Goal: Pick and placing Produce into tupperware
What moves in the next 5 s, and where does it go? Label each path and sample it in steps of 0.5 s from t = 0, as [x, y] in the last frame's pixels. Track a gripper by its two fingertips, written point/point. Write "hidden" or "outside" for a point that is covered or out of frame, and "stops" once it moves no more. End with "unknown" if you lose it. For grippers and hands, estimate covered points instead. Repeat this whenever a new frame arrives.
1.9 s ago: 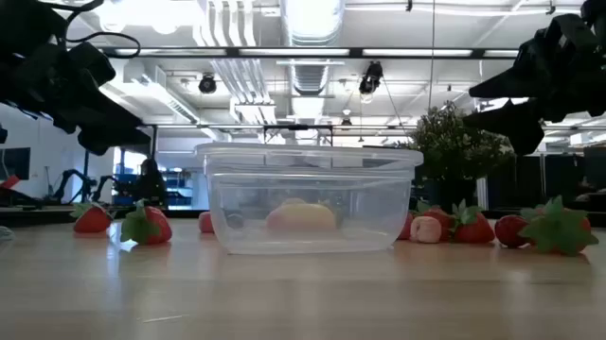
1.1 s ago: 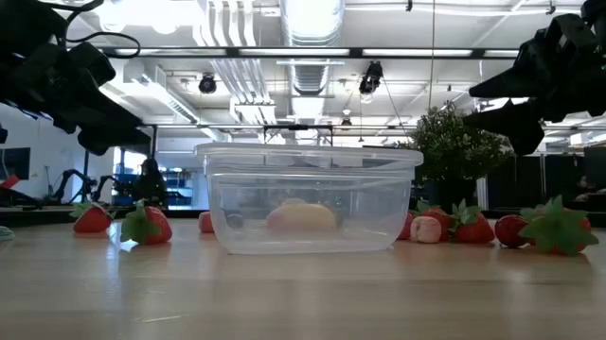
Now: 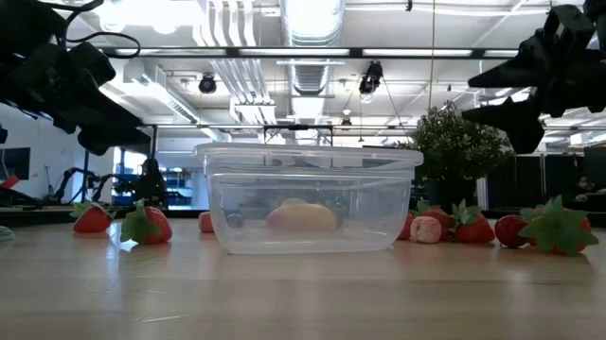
robot's right gripper: [466, 88]/[461, 117] [458, 63]/[457, 99] [457, 70]/[458, 103] [457, 70]/[458, 103] [456, 70]/[458, 104] [498, 112]/[503, 140] [540, 124]/[517, 134] [553, 175]/[517, 178] [547, 215]/[506, 206] [537, 239]/[503, 226] [542, 235]/[523, 228]

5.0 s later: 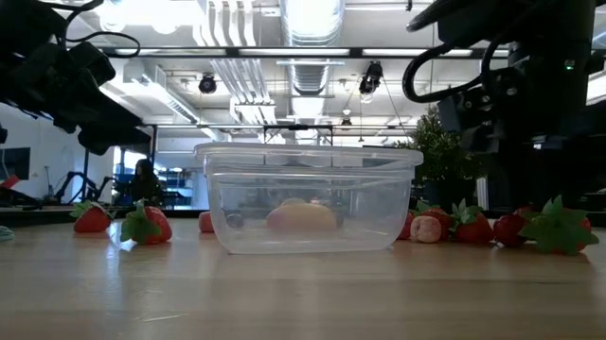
red strawberry with green leaves: [530, 222] [476, 121] [372, 117] [324, 220] [260, 220] [256, 222] stops
red strawberry with green leaves: [560, 229] [560, 229] [560, 229] [560, 229] [560, 229] [560, 229] [560, 229] [560, 229] [560, 229] [531, 232] [523, 232]
robot's right gripper: [542, 235]/[523, 228] [482, 124]/[469, 130] [366, 120]/[361, 129] [356, 123]/[354, 137] [454, 140]/[424, 142] outside/[558, 153] [543, 138]/[542, 150] [516, 164]/[518, 167] [566, 196]/[604, 189] [557, 225]/[593, 226] [517, 240]/[543, 237]

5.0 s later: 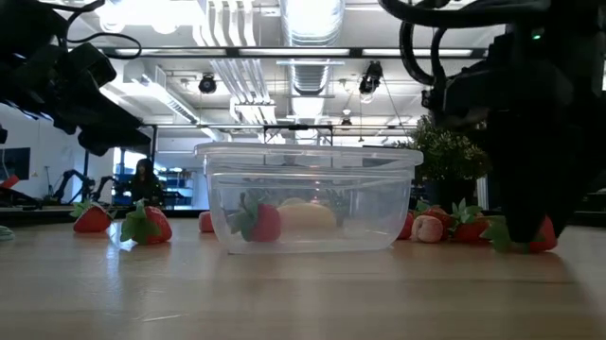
red strawberry with green leaves: [523, 232] [523, 232] [531, 220] [365, 112] [326, 192] [331, 220] stops
robot's left gripper: [146, 151]/[137, 139] [146, 151]/[138, 139] [146, 151]/[137, 139] [146, 151]/[138, 139] [146, 151]/[138, 139] [146, 151]/[138, 139] [153, 142]/[147, 130] [145, 113]/[138, 84] [132, 141]/[119, 134] [119, 179]/[99, 180] [127, 160]/[109, 157]
robot's right gripper: [517, 240]/[543, 237] [514, 240]/[532, 237] [527, 236]/[539, 235] [332, 67]/[349, 85] [298, 142]/[324, 155] [298, 84]/[335, 109] [323, 43]/[369, 77] [385, 79]/[412, 94] [373, 82]/[395, 89] [365, 86]/[388, 94] [412, 83]/[434, 90]

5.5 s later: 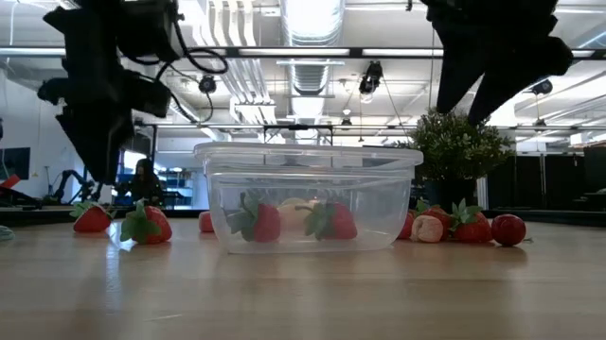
red strawberry with green leaves: [92, 219] [92, 219] [96, 219] [106, 212] [194, 130] [255, 104] [284, 194] [295, 219] stops
robot's left gripper: [110, 181]/[102, 180] [98, 206]/[101, 210] [98, 224]/[105, 229] [100, 225]/[105, 228] [218, 126]/[224, 115] [267, 122]/[270, 99] [279, 121]/[288, 76] [271, 70]/[276, 37] [262, 109]/[266, 97] [255, 138]/[257, 132] [256, 136]/[258, 130]
robot's right gripper: [440, 114]/[468, 123] [438, 114]/[465, 123] [439, 107]/[465, 116] [440, 107]/[466, 117] [440, 107]/[466, 117] [444, 109]/[469, 118] [472, 115]/[490, 122] [562, 157]/[548, 151] [568, 193]/[544, 179] [510, 221]/[498, 206] [519, 238]/[511, 226]

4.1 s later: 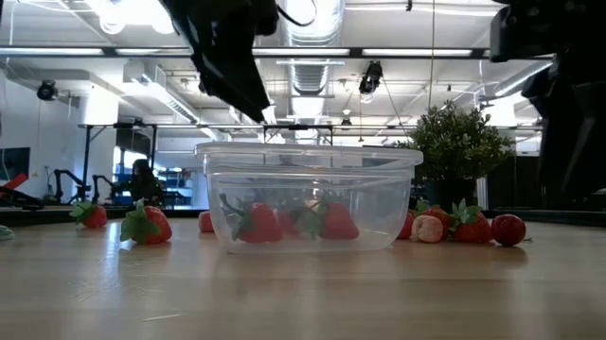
red strawberry with green leaves: [256, 223] [256, 223] [256, 223] [256, 223] [256, 223] [256, 223] [256, 223] [256, 223] [256, 223] [259, 223] [278, 223]
red strawberry with green leaves: [334, 221] [334, 221] [334, 221] [334, 221] [334, 221] [334, 221] [337, 221] [340, 221] [340, 221] [342, 221] [354, 222]
dark red cherry: [508, 230] [511, 231] [513, 231] [487, 214] [421, 169] [354, 125] [321, 170] [301, 225] [301, 225] [306, 225] [321, 224]
red strawberry with green leaves: [147, 225] [147, 225] [147, 225] [147, 225] [147, 225] [147, 225] [147, 225] [146, 225] [145, 225] [157, 209] [210, 128]
clear plastic tupperware: [309, 197] [309, 197] [309, 197] [309, 197] [309, 197] [309, 197] [309, 197] [309, 197] [309, 197] [312, 197] [328, 197]
robot's left gripper: [260, 121]/[264, 112] [256, 137]/[258, 131] [256, 136]/[258, 130] [256, 136]/[258, 130] [253, 137]/[255, 131] [218, 137]/[213, 129] [155, 151]/[150, 143] [134, 181]/[156, 167] [128, 227]/[149, 226] [144, 228]/[158, 227] [166, 200]/[174, 196]
robot's right gripper: [561, 197]/[538, 184] [507, 225]/[496, 210] [518, 238]/[510, 227] [506, 236]/[503, 230] [469, 188]/[470, 189] [345, 98]/[351, 108] [319, 111]/[339, 128] [361, 94]/[392, 100] [380, 70]/[412, 78] stops

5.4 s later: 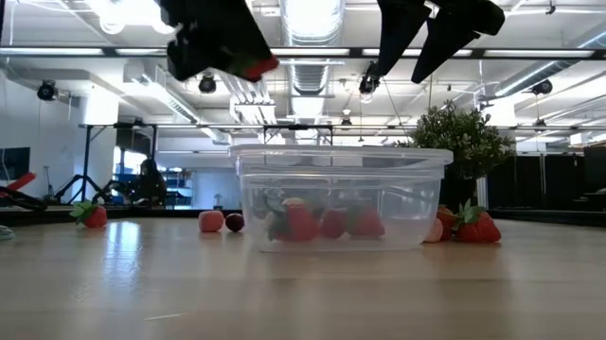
red strawberry with green leaves: [253, 63] [276, 137] [300, 210] [305, 225] stops
red strawberry with green leaves: [477, 226] [477, 226] [477, 226] [477, 226] [477, 226] [477, 226] [476, 226] [476, 226] [469, 207] [460, 175] [450, 144]
robot's left gripper: [260, 83]/[267, 67] [283, 122]/[294, 103] [144, 138]/[155, 142] [120, 152]/[136, 152] [122, 153]/[138, 152] [126, 158]/[140, 160] [128, 160]/[141, 163] stops
robot's right gripper: [383, 74]/[413, 81] [384, 75]/[415, 82] [391, 83]/[421, 87] [489, 108]/[498, 101] [518, 183]/[517, 177] [467, 213]/[475, 206] [477, 226]/[482, 218] [469, 238]/[478, 230] [472, 239]/[478, 234] [457, 220]/[463, 220] [446, 150]/[452, 154]

